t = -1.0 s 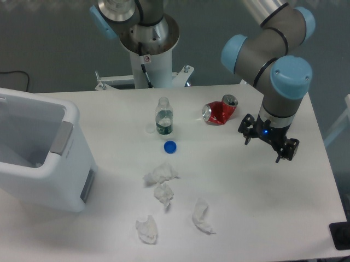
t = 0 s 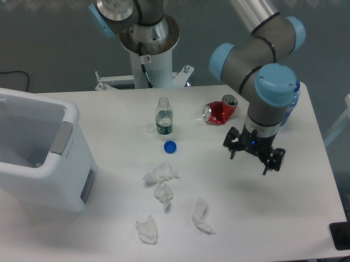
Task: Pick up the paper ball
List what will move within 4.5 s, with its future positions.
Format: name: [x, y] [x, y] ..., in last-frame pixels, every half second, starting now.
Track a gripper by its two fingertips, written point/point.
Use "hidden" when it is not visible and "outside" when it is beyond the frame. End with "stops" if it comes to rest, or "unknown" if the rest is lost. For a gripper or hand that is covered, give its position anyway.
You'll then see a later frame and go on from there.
gripper: [263, 170]/[233, 157] [230, 197]/[203, 179] [229, 223]/[205, 203] [222, 228]/[203, 204] [213, 227]/[196, 202] [214, 232]/[197, 207] [213, 232]/[197, 207] [206, 227]/[199, 216] [203, 224]/[200, 220] [204, 222]/[202, 220]

